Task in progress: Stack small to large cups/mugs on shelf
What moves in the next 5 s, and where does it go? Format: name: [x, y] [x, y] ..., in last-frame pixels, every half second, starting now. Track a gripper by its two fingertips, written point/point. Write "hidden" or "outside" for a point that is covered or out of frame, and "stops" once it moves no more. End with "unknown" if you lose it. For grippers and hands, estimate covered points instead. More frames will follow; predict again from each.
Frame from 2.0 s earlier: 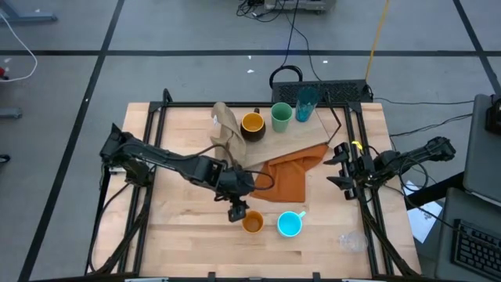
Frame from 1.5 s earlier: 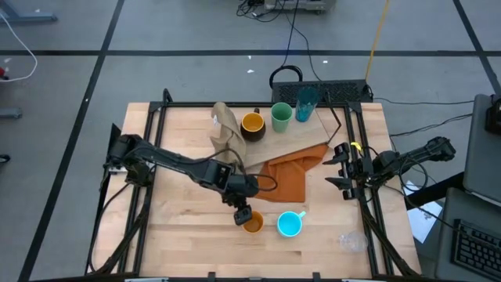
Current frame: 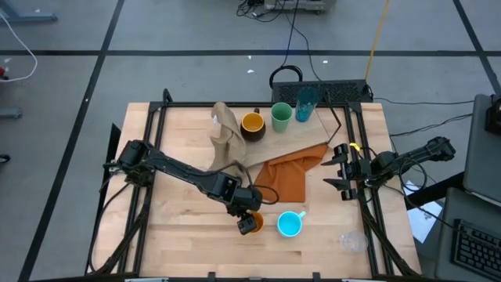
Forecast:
small orange cup: [252, 222] [252, 222] [253, 222] [253, 220] [254, 207] [259, 180] [263, 153] [262, 148] [259, 148] stops
robot's left gripper: [247, 213]/[252, 224] [247, 211]/[252, 222] [249, 216]/[249, 218] [250, 212]/[250, 212] [254, 195]/[254, 195] [256, 153]/[256, 153] [260, 137]/[260, 137] [257, 133]/[257, 133] [256, 139]/[256, 139] stops

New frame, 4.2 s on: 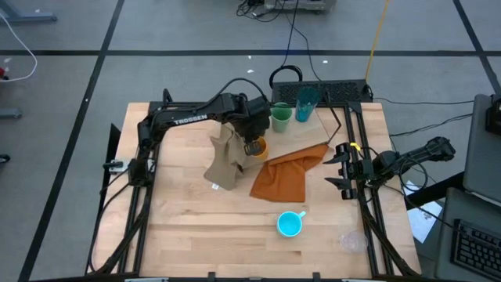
robot's left gripper: [256, 138]/[256, 138] [255, 140]/[255, 140] [256, 141]/[256, 141] [256, 140]/[256, 141] [256, 139]/[256, 141] [255, 136]/[257, 143] [258, 130]/[261, 139] [195, 116]/[198, 129] [164, 150]/[166, 162] [174, 215]/[167, 229] [201, 184]/[198, 197]
robot's right gripper: [326, 177]/[324, 163] [326, 177]/[324, 163] [326, 177]/[324, 163] [325, 178]/[323, 164] [325, 178]/[323, 164] [325, 178]/[323, 164] [326, 177]/[325, 163] [360, 162]/[357, 146] [370, 151]/[366, 137] [369, 147]/[365, 133] [370, 145]/[367, 131]

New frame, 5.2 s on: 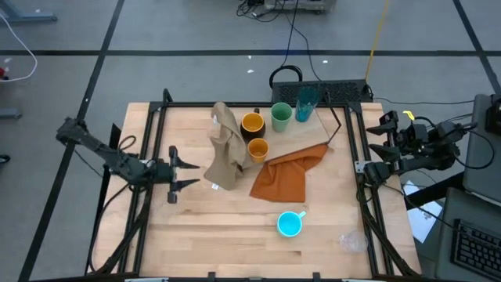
robot's left gripper: [200, 168]/[200, 180] [181, 154]/[180, 165] [183, 157]/[183, 167] stops
robot's right gripper: [369, 144]/[367, 130] [374, 137]/[375, 123] [360, 145]/[360, 133] [340, 164]/[334, 151] [324, 165]/[320, 152] [315, 173]/[309, 162] [304, 186]/[300, 174] [300, 207]/[296, 196] [293, 216]/[289, 205] [288, 219]/[285, 208] [287, 222]/[284, 212]

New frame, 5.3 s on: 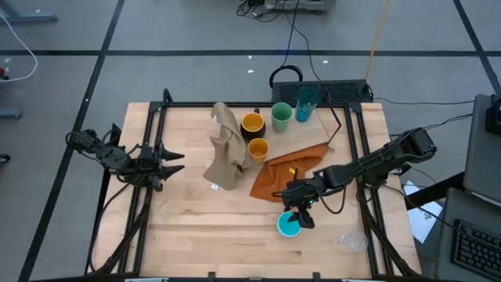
light blue mug: [290, 224] [289, 223] [285, 196] [284, 170] [285, 153] [285, 146] [284, 145] stops
robot's right gripper: [286, 221]/[284, 212] [285, 215]/[285, 215] [285, 187]/[285, 187] [289, 146]/[289, 146] [286, 139]/[286, 139] [284, 131]/[284, 131] [281, 133]/[281, 133] [280, 131]/[280, 131] [280, 131]/[281, 131] [279, 132]/[280, 129] [281, 130]/[282, 126]

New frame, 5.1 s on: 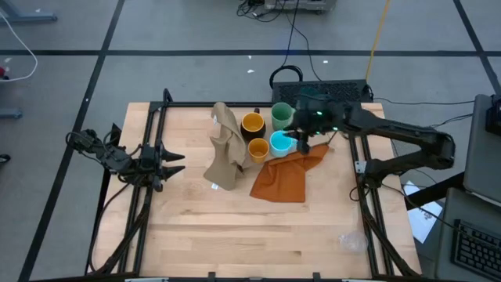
robot's right gripper: [283, 132]/[283, 129] [316, 159]/[315, 155] [351, 179]/[348, 175] [348, 189]/[346, 187] [343, 204]/[339, 202] [357, 211]/[355, 210] [365, 221]/[365, 220] [365, 231]/[366, 228] [366, 240]/[372, 232] [362, 239]/[367, 231] [358, 237]/[363, 229]

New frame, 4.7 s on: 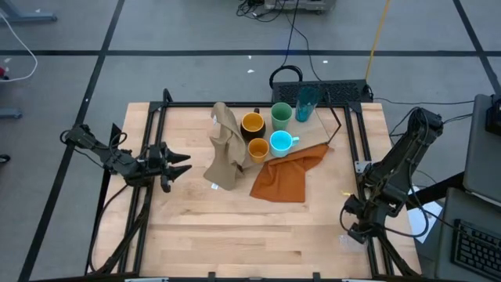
clear plastic cup: [353, 242] [353, 242] [353, 242] [352, 242] [345, 240] [326, 216] [316, 169] [313, 145] [317, 132] stops
robot's right gripper: [359, 237]/[365, 230] [357, 237]/[363, 229] [358, 239]/[363, 232] [361, 236]/[361, 235] [356, 234]/[356, 234] [335, 205]/[335, 205] [325, 160]/[325, 160] [323, 133]/[323, 133] [325, 122]/[325, 122] [322, 120]/[322, 120] [322, 125]/[322, 125]

